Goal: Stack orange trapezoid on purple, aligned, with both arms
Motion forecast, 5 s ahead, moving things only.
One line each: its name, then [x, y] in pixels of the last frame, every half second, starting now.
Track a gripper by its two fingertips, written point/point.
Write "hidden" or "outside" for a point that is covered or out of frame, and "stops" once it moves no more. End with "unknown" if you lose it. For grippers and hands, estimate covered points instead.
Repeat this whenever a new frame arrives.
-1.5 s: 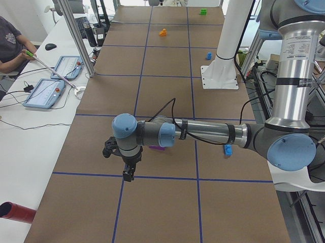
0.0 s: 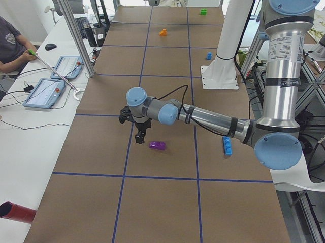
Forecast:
purple trapezoid block: [157, 146] [157, 146] [157, 146] [157, 146] [157, 145] [153, 126] [147, 105] [148, 84] [148, 78] [148, 76] [147, 73]
robot's left gripper: [143, 142]/[149, 128] [154, 149]/[158, 135] [159, 151]/[161, 138] [158, 151]/[161, 139] [159, 148]/[160, 144] [160, 136]/[161, 132] [149, 108]/[151, 104] [149, 87]/[151, 83] [148, 72]/[151, 70] [147, 74]/[150, 72] [147, 75]/[150, 73]

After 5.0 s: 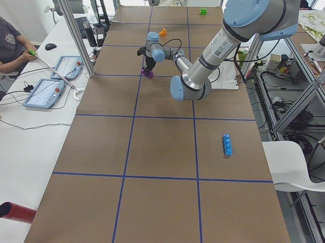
robot's left gripper: [147, 75]/[150, 73] [147, 75]/[152, 71] [140, 69]/[148, 64] [135, 62]/[142, 55] [134, 60]/[141, 54] [134, 60]/[141, 54] [134, 60]/[141, 54] [134, 60]/[141, 54] [134, 60]/[141, 54] [132, 64]/[139, 57] [122, 73]/[131, 67]
robot's right gripper: [153, 3]/[154, 0] [153, 3]/[154, 0] [153, 3]/[153, 0] [157, 10]/[157, 6] [162, 23]/[162, 19] [163, 31]/[162, 26] [163, 34]/[162, 30] [163, 35]/[163, 31] [164, 35]/[164, 33] [162, 32]/[162, 30] [149, 35]/[150, 33]

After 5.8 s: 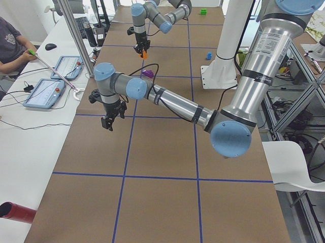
orange trapezoid block: [144, 54] [145, 58] [146, 62] [148, 66] [148, 67] [149, 67] stops
robot's left gripper: [111, 130]/[122, 119] [114, 144]/[125, 132] [115, 147]/[126, 135] stops
robot's right gripper: [142, 58]/[146, 56] [144, 69]/[147, 67] [145, 70]/[149, 68] [146, 69]/[150, 67] [148, 70]/[152, 68] stops

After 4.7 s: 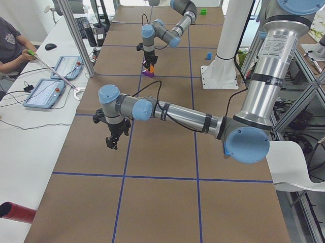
robot's left gripper: [116, 148]/[126, 136] [116, 148]/[127, 136] [116, 148]/[127, 136] [116, 149]/[127, 136] [116, 148]/[126, 136] [115, 148]/[126, 135] [116, 149]/[127, 136] [120, 153]/[130, 140] [122, 156]/[132, 143] [125, 166]/[135, 152] [130, 174]/[139, 158]
robot's right gripper: [149, 71]/[152, 69] [150, 71]/[152, 69] [150, 72]/[153, 70] [149, 73]/[152, 71] [148, 73]/[153, 70] [145, 70]/[153, 65] [146, 51]/[153, 46] [146, 29]/[149, 23] [154, 11]/[153, 5] [160, 8]/[159, 4] [161, 8]/[161, 4]

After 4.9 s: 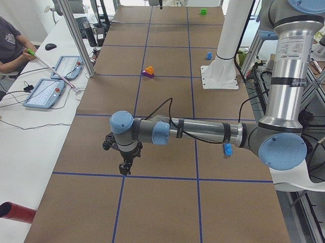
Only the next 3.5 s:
robot's left gripper: [129, 173]/[138, 157] [134, 178]/[142, 161] [133, 181]/[141, 164] stops

